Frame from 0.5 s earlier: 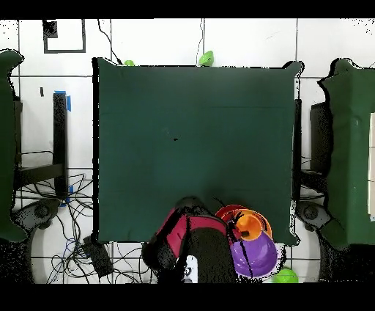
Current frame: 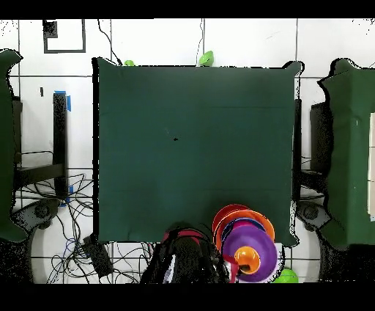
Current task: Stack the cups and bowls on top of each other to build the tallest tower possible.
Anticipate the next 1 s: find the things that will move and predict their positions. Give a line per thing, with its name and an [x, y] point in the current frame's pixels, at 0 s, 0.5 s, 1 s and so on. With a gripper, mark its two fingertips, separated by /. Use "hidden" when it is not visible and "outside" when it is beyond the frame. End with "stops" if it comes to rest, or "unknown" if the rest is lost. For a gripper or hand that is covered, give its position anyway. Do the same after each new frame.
purple bowl: [250, 254] [254, 262] [250, 253]
gripper: [246, 269]/[246, 269] outside outside

